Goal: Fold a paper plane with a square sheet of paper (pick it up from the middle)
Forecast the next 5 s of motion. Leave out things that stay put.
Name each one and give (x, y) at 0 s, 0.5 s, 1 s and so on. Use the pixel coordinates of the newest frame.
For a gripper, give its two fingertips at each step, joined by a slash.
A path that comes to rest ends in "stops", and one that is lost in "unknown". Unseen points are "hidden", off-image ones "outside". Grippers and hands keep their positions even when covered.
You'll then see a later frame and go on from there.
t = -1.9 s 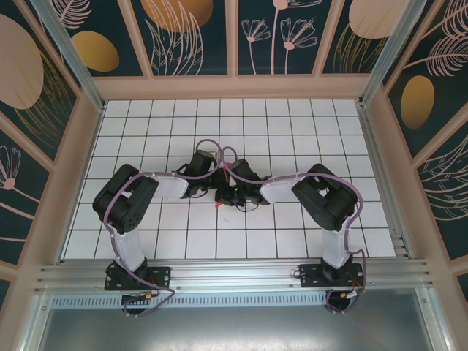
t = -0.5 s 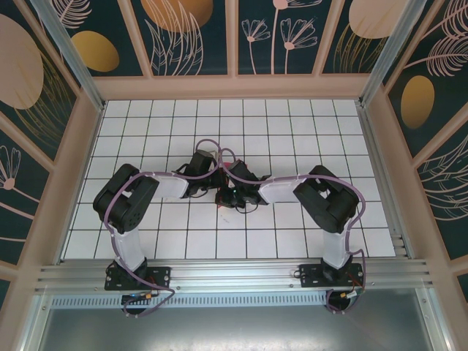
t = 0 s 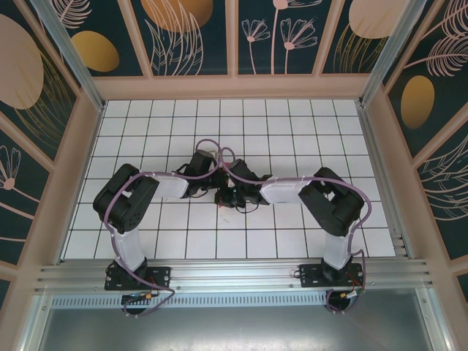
robot's right gripper: (216, 202)/(217, 202) (217, 203)/(218, 204) (238, 176)/(238, 177) (232, 181)/(232, 182) (229, 183)/(229, 183) (231, 175)/(232, 175) (232, 173)/(232, 173) (236, 169)/(236, 170) (236, 164)/(237, 165) (239, 164)/(240, 164) (239, 161)/(239, 161)

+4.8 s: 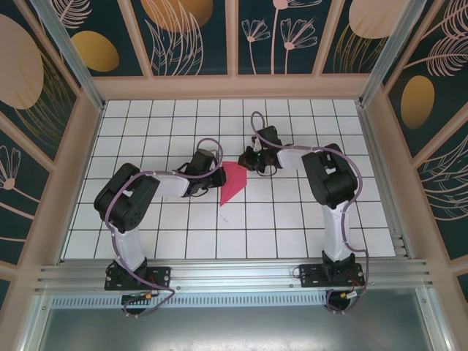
robot's left gripper: (223, 178)/(224, 178) (223, 178)/(224, 178) (223, 178)/(224, 178) (219, 179)/(223, 179) (216, 172)/(219, 171) (221, 184)/(224, 183) (220, 186)/(223, 186) (222, 187)/(224, 187) (223, 190)/(225, 189) stops
robot's right gripper: (239, 164)/(239, 164) (240, 161)/(241, 162) (242, 159)/(242, 160) (242, 158)/(242, 159) (243, 155)/(247, 157) (241, 170)/(247, 173) (239, 174)/(246, 177) (234, 173)/(241, 177) (235, 174)/(242, 177) (240, 178)/(247, 182) (241, 176)/(249, 181)

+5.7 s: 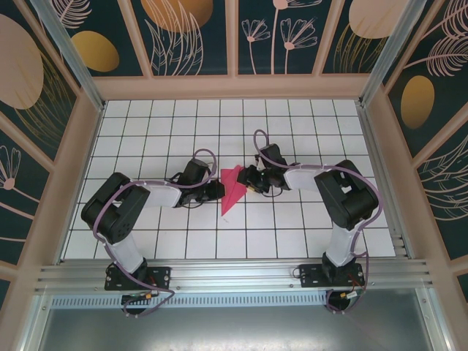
folded pink paper: (233, 187) (232, 187) (232, 186) (232, 186) (231, 186) (231, 186) (231, 186) (230, 186) (233, 182) (255, 162) (246, 183)
robot's left gripper: (222, 193)/(224, 192) (222, 193)/(225, 192) (222, 193)/(225, 192) (222, 193)/(225, 192) (222, 193)/(225, 192) (222, 193)/(224, 192) (222, 193)/(224, 192) (222, 193)/(224, 192) (218, 193)/(223, 192) (197, 174)/(206, 171) (173, 175)/(182, 170)
robot's right gripper: (238, 181)/(246, 185) (235, 179)/(243, 183) (237, 179)/(244, 183) (240, 182)/(246, 185) (236, 182)/(243, 186) (239, 183)/(245, 186) (234, 181)/(240, 184) (229, 181)/(234, 184) (230, 182)/(231, 182) (255, 159)/(256, 159) (254, 179)/(254, 178)

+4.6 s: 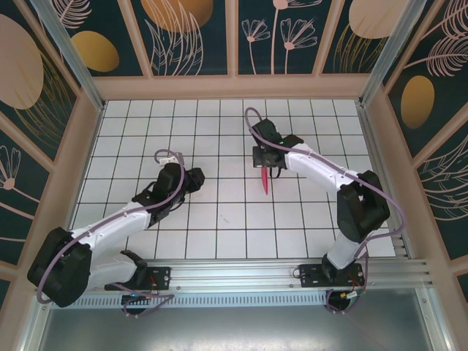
folded pink paper: (264, 162) (241, 189) (233, 192) (233, 192) (233, 192) (233, 192) (234, 192) (236, 191) stops
robot's left gripper: (191, 176)/(200, 172) (168, 175)/(176, 169) (163, 179)/(173, 173) (180, 185)/(190, 180) (198, 184)/(207, 181) (201, 185)/(210, 181) (204, 187)/(213, 184) (210, 192)/(219, 189) (219, 199)/(228, 194) (223, 198)/(231, 193) (229, 194)/(231, 193)
robot's right gripper: (264, 158)/(265, 158) (245, 184)/(247, 183) (222, 195)/(235, 188) (236, 185)/(240, 185) (238, 191)/(240, 191) (239, 194)/(241, 194) (243, 194)/(245, 194) (247, 194)/(249, 194) stops

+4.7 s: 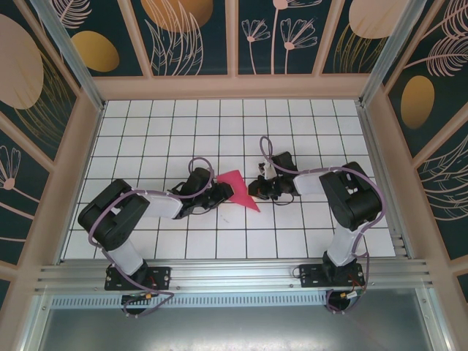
folded pink paper: (236, 191) (238, 187) (238, 186) (239, 186) (239, 186) (239, 186) (238, 186) (234, 187) (230, 187) (230, 184) (231, 183)
robot's left gripper: (226, 197)/(232, 192) (230, 191)/(231, 190) (231, 189)/(232, 188) (232, 189)/(232, 189) (232, 189)/(232, 189) (232, 189)/(232, 189) (231, 190)/(233, 189) (213, 182)/(223, 174) (208, 182)/(219, 175) (214, 186)/(223, 180) (220, 184)/(229, 179)
robot's right gripper: (248, 193)/(249, 194) (249, 189)/(254, 190) (247, 184)/(254, 179) (248, 207)/(252, 198) (243, 203)/(246, 194) (243, 200)/(245, 194) (245, 195)/(246, 195) (233, 191)/(234, 190) (231, 196)/(231, 196) (235, 193)/(236, 193) (236, 192)/(236, 192)

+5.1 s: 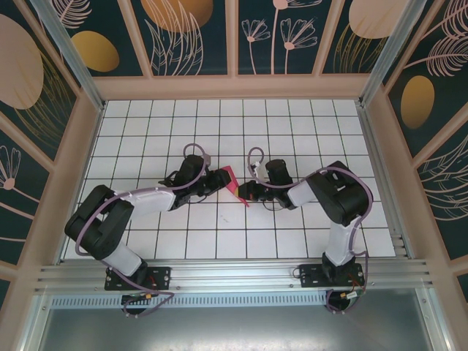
robot's left gripper: (221, 183)/(230, 178) (229, 182)/(236, 178) (231, 182)/(238, 178) (232, 180)/(239, 176) (233, 178)/(241, 174) stops
robot's right gripper: (235, 192)/(236, 192) (234, 193)/(235, 193) (235, 191)/(237, 192) (239, 193)/(241, 193) (240, 194)/(241, 194) (240, 192)/(241, 193) (239, 193)/(240, 193) (240, 190)/(243, 192) (243, 188)/(250, 189) (241, 189)/(249, 186) (239, 195)/(246, 191)

